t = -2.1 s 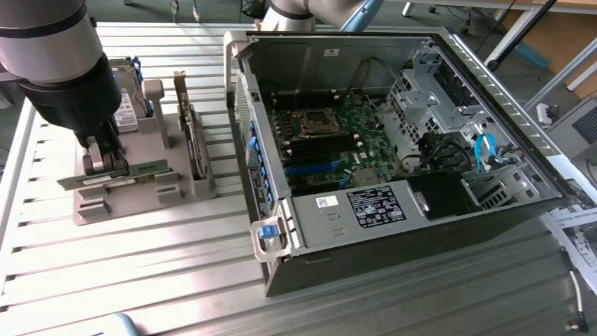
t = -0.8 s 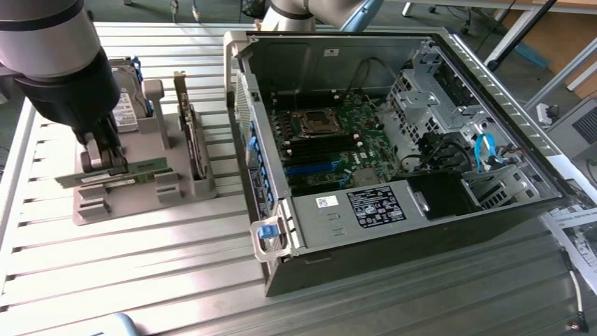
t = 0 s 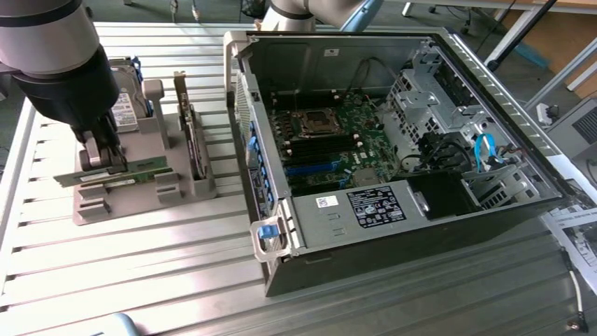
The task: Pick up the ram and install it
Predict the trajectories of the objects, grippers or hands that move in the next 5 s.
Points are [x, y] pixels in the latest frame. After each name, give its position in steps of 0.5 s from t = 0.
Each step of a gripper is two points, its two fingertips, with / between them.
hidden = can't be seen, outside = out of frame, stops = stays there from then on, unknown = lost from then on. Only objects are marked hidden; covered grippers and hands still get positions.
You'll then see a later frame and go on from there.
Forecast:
green RAM stick: [111, 172] [111, 171] [111, 171] [110, 170] [110, 169] [110, 169] [109, 167] [108, 166] [107, 165] stops
gripper: [104, 182]/[103, 184] [104, 182]/[103, 184] [103, 181]/[103, 183] [103, 180]/[102, 182] [102, 180]/[102, 181] [102, 179]/[101, 181] [101, 178]/[101, 180] [101, 177]/[100, 179] [100, 176]/[99, 177] [98, 173]/[98, 175] [97, 171]/[96, 173]

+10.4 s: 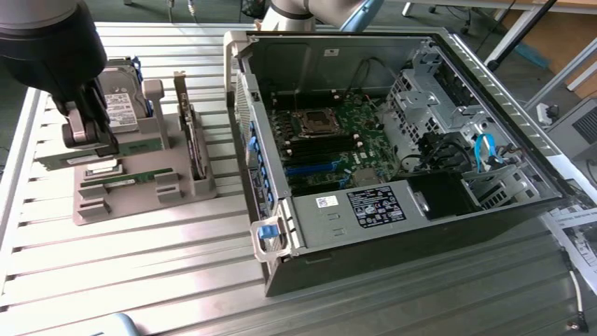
green RAM stick: [100, 154] [99, 153] [99, 151] [98, 150] [97, 149] [96, 146] [94, 143] [93, 140] [91, 137] [89, 134] [87, 132]
gripper: [93, 164]/[92, 166] [92, 163]/[92, 165] [92, 162]/[91, 164] [91, 161]/[90, 162] [89, 158]/[89, 160] [88, 156]/[87, 158] [86, 154]/[86, 156] [85, 151]/[84, 153] [83, 148]/[82, 149] [81, 144]/[80, 146] [78, 141]/[78, 143]

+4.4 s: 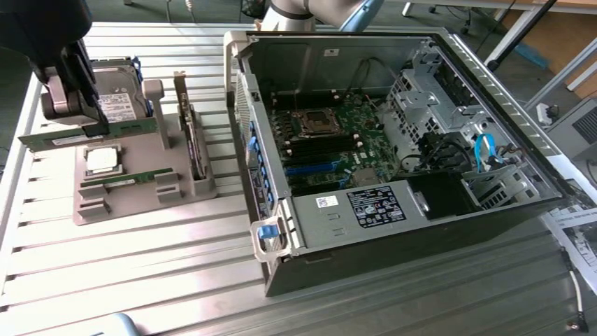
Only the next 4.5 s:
green RAM stick: [90, 134] [88, 132] [86, 130] [86, 130] [86, 129] [85, 128] [83, 126] [82, 124] stops
gripper: [81, 145]/[80, 147] [79, 142]/[78, 144] [78, 139]/[77, 141] [77, 139]/[77, 141] [77, 139]/[77, 141] [77, 138]/[76, 140] [76, 136]/[75, 138] [75, 135]/[74, 136] [73, 133]/[72, 134] [72, 130]/[71, 132]

